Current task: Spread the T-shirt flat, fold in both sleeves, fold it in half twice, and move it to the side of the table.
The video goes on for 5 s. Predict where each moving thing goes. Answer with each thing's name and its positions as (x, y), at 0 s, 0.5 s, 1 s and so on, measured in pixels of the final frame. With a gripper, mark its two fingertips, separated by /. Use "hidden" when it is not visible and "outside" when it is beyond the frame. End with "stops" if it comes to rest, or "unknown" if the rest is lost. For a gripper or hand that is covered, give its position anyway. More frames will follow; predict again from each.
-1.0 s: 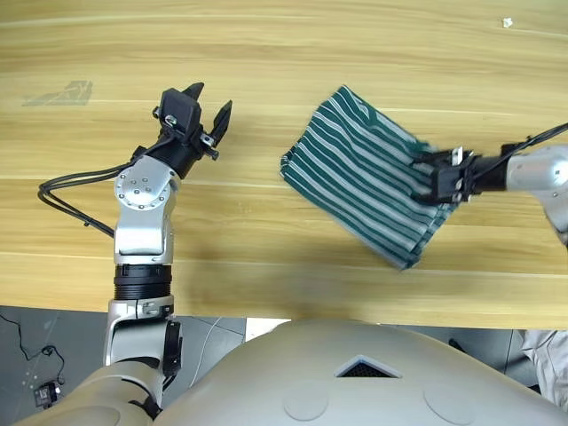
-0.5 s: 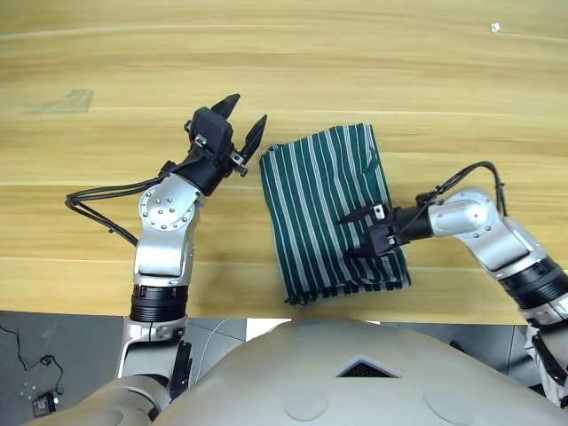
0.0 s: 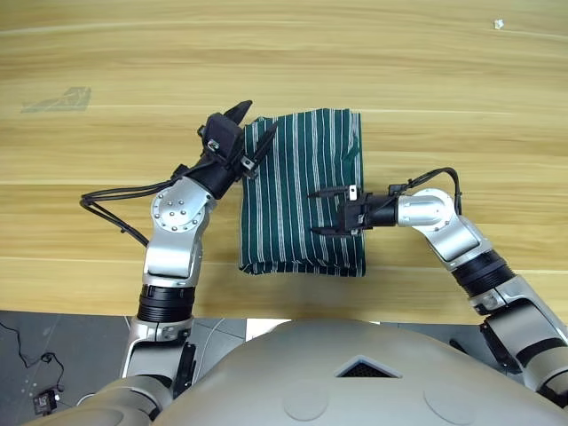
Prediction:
green striped T-shirt: (304, 193) (304, 193) (304, 193) (306, 194) (313, 200) (321, 208) (318, 202) (313, 192) (311, 185) (316, 182) (338, 163)
left gripper: (252, 100)/(277, 122) (192, 152)/(215, 178) (241, 219)/(242, 241) (255, 245)/(252, 257) (256, 245)/(254, 253) (257, 240)/(255, 246) (252, 202)/(251, 208) (245, 163)/(245, 170) (226, 136)/(240, 148) (190, 101)/(215, 112) (189, 99)/(215, 104)
right gripper: (311, 230)/(308, 195) (367, 174)/(385, 134) (372, 246)/(372, 221) (364, 264)/(361, 245) (377, 259)/(376, 245) (397, 251)/(397, 242) (385, 200)/(385, 192) (375, 154)/(375, 146) (373, 139)/(382, 126) (361, 119)/(372, 102) (336, 137)/(347, 122)

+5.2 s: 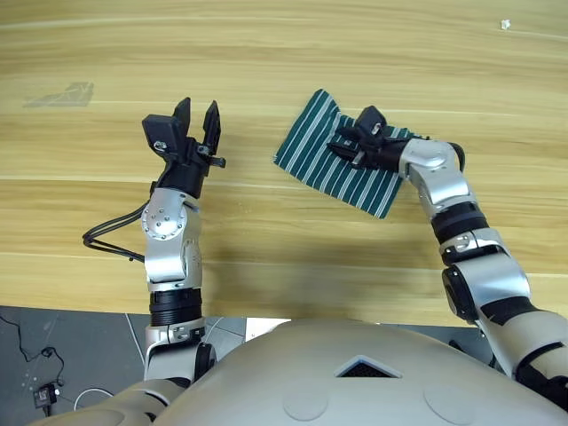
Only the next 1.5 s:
green striped T-shirt: (347, 155) (471, 154) stops
left gripper: (189, 98)/(215, 100) (183, 99)/(209, 99) (192, 66)/(224, 69) (198, 45)/(233, 51)
right gripper: (327, 145)/(336, 130) (458, 149)/(461, 137) (428, 84)/(445, 76) (410, 45)/(436, 39)

